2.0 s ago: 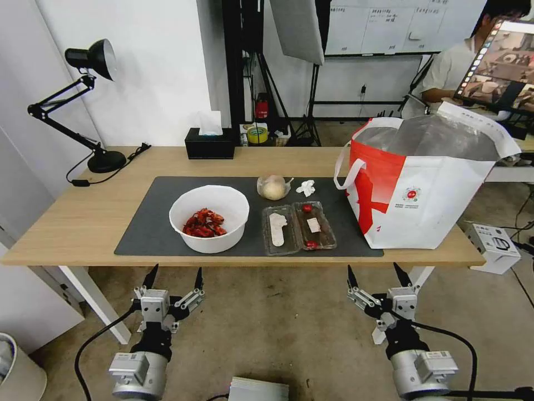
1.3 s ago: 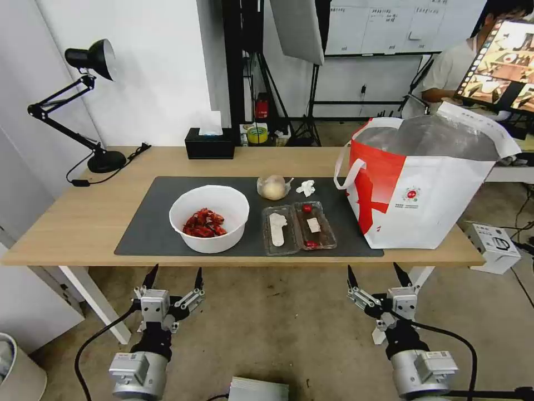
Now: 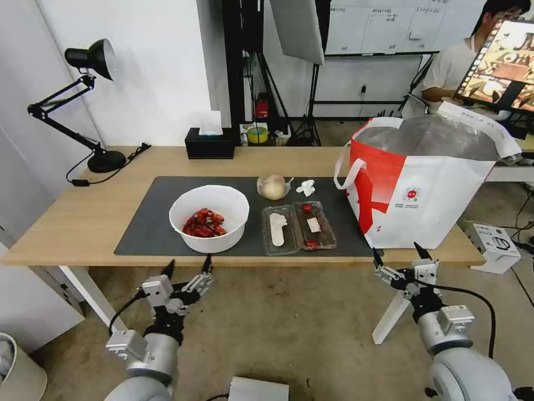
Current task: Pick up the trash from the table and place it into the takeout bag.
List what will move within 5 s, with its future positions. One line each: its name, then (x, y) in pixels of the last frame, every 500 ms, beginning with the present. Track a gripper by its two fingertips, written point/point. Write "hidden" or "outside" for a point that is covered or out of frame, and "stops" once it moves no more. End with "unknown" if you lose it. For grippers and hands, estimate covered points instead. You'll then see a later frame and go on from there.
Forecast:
clear plastic clamshell box: (299, 228) (299, 228) (299, 228) (299, 228) (299, 228) (298, 228) (298, 227) (296, 225) (298, 222) (306, 219) (310, 219)
robot's left gripper: (172, 262)/(209, 255) (241, 260)/(264, 242) (262, 257)/(283, 232) (289, 260)/(307, 233) (302, 259)/(319, 231) (299, 257)/(315, 231) (292, 256)/(309, 231) (282, 252)/(298, 227) (278, 245)/(295, 220) (287, 227)/(309, 206) (298, 227)/(323, 219)
robot's right gripper: (416, 246)/(375, 250) (419, 249)/(378, 254) (421, 256)/(379, 260) (424, 258)/(382, 261) (425, 262)/(384, 264) (425, 265)/(384, 267) (425, 269)/(385, 269) (423, 270)/(384, 270) (423, 271)/(384, 272) (421, 271)/(383, 270) (417, 267)/(379, 266)

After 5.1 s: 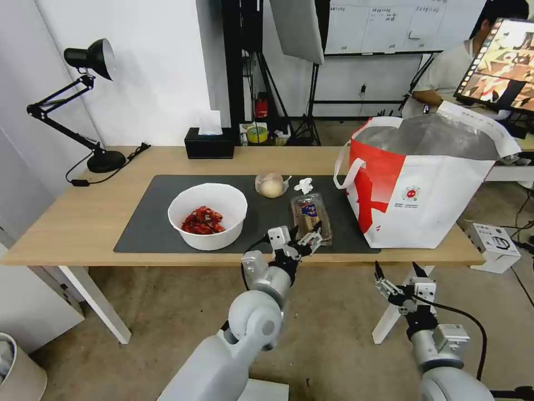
clear plastic clamshell box: (311, 220) (311, 221) (311, 221) (311, 221) (311, 220) (309, 220) (306, 220) (307, 220) (309, 219) (315, 212) (349, 177)
robot's left gripper: (299, 228)/(321, 222) (290, 222)/(296, 223) (293, 226)/(293, 226) (303, 225)/(303, 225) (304, 232)/(305, 233) (304, 230)/(305, 230) (304, 230)/(304, 230) (294, 220)/(299, 223) (249, 214)/(273, 220) (197, 225)/(236, 229) (158, 235)/(201, 236)
robot's right gripper: (415, 266)/(378, 265) (382, 248)/(352, 241) (353, 235)/(330, 223) (343, 220)/(321, 204) (333, 221)/(312, 205) (322, 221)/(306, 209) (315, 219)/(311, 215) (315, 216)/(314, 216) (315, 212)/(315, 212) (319, 211)/(319, 210) (357, 166)/(357, 166)

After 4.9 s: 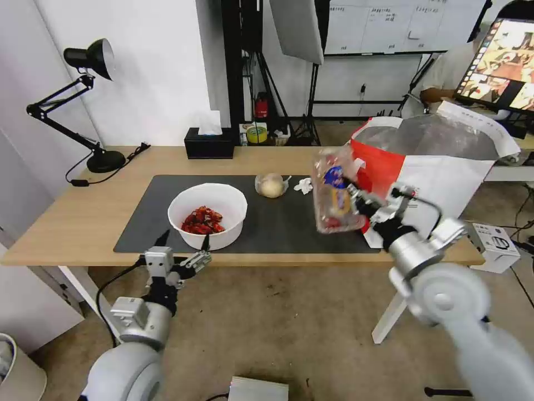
clear plastic clamshell box: (338, 190) (395, 128) (449, 94) (441, 115) hidden hidden hidden hidden hidden hidden hidden
robot's left gripper: (165, 233)/(207, 235) (141, 240)/(186, 240) (137, 248)/(183, 246) (138, 247)/(184, 245) (140, 248)/(186, 246) (136, 247)/(183, 245) (130, 250)/(176, 247) (137, 257)/(182, 255) (153, 261)/(193, 259) (158, 261)/(197, 260) (150, 262)/(191, 260)
robot's right gripper: (347, 176)/(347, 176) (409, 114)/(409, 114) (474, 77)/(474, 77) (451, 117)/(451, 117) (445, 140)/(443, 132) (446, 112)/(439, 85) (394, 150)/(359, 145) (368, 216)/(332, 215) (362, 240)/(326, 240) (360, 241)/(324, 242) (342, 215)/(308, 217)

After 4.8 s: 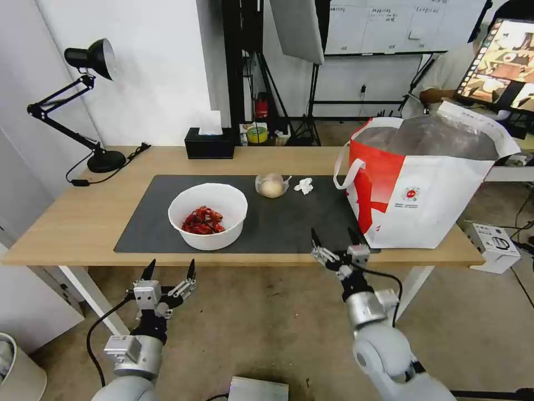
crumpled white tissue: (304, 185) (304, 185) (304, 185) (304, 185) (304, 185) (305, 185) (305, 185) (308, 178) (300, 174) (320, 182) (347, 188)
robot's right gripper: (348, 231)/(314, 232) (335, 203)/(303, 205) (320, 183)/(290, 183) (331, 180)/(301, 178) (324, 182)/(296, 180) (318, 186)/(300, 184) (310, 187)/(307, 187) (307, 181)/(307, 181) (297, 177)/(297, 177) (311, 190)/(311, 190) (344, 202)/(344, 202)

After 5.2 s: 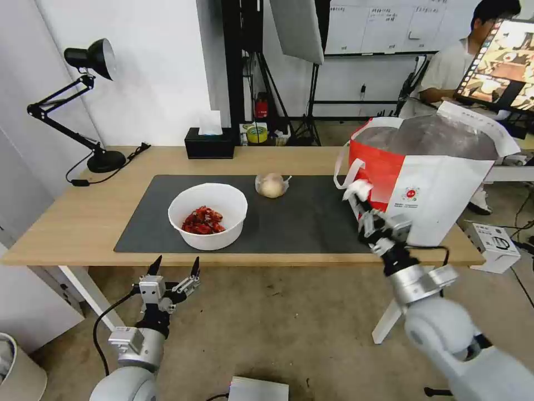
crumpled white tissue: (358, 190) (460, 81) (442, 113) (426, 136) hidden hidden hidden hidden hidden hidden hidden
robot's left gripper: (160, 259)/(198, 259) (160, 260)/(198, 260) (164, 254)/(204, 254) (166, 254)/(205, 255) (165, 257)/(204, 257) (154, 258)/(194, 258) (152, 261)/(191, 261) (153, 262)/(192, 262) (155, 262)/(194, 263) (153, 263)/(193, 263) (144, 267)/(185, 266)
robot's right gripper: (363, 186)/(363, 186) (456, 87)/(456, 87) (439, 118)/(439, 118) (443, 136)/(420, 135) (444, 111)/(403, 107) (397, 130)/(354, 138) (392, 205)/(350, 211) (367, 254)/(326, 258) (353, 266)/(312, 272) (350, 261)/(310, 266) (337, 208)/(303, 214)

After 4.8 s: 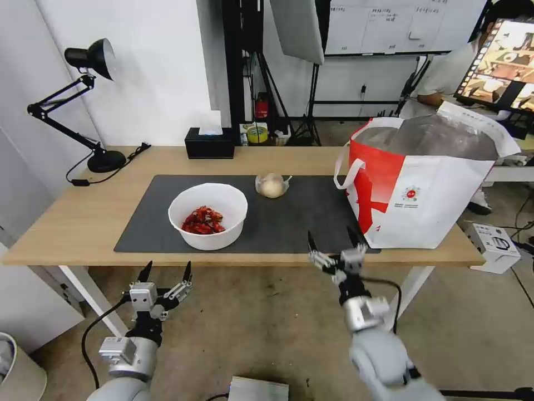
plastic-wrapped round bun: (272, 185) (272, 185) (272, 185) (272, 185) (272, 185) (270, 185) (290, 187) (310, 189) (330, 191) (378, 153) (427, 115)
robot's left gripper: (150, 264)/(190, 263) (138, 272)/(180, 269) (138, 278)/(180, 275) (139, 280)/(181, 277) (137, 280)/(180, 278) (135, 280)/(178, 277) (137, 279)/(179, 276) (138, 277)/(180, 274) (144, 277)/(185, 276) (149, 277)/(190, 276) (153, 268)/(197, 268)
robot's right gripper: (346, 228)/(309, 234) (319, 188)/(287, 194) (304, 168)/(275, 173) (291, 172)/(263, 177) (287, 183)/(261, 188) (277, 189)/(265, 192) (276, 183)/(274, 184) (291, 188)/(289, 188) (327, 197)/(325, 198) (396, 165)/(394, 165) (458, 99)/(455, 99)

